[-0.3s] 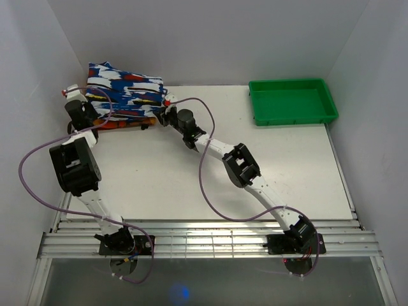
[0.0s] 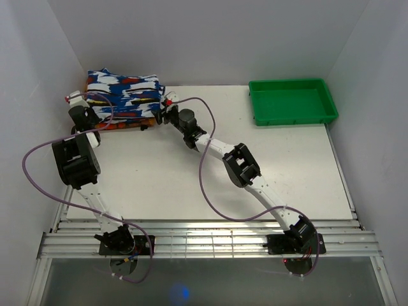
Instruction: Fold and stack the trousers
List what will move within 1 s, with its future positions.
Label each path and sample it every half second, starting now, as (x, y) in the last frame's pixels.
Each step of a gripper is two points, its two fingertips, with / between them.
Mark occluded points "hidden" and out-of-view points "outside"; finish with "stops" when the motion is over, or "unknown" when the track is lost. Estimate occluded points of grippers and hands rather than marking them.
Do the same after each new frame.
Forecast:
robot's left gripper: (92, 112)/(92, 112) (76, 109)/(90, 103) (70, 91)/(89, 85)
robot's right gripper: (153, 109)/(163, 102) (168, 87)/(184, 78) (226, 73)/(243, 64)

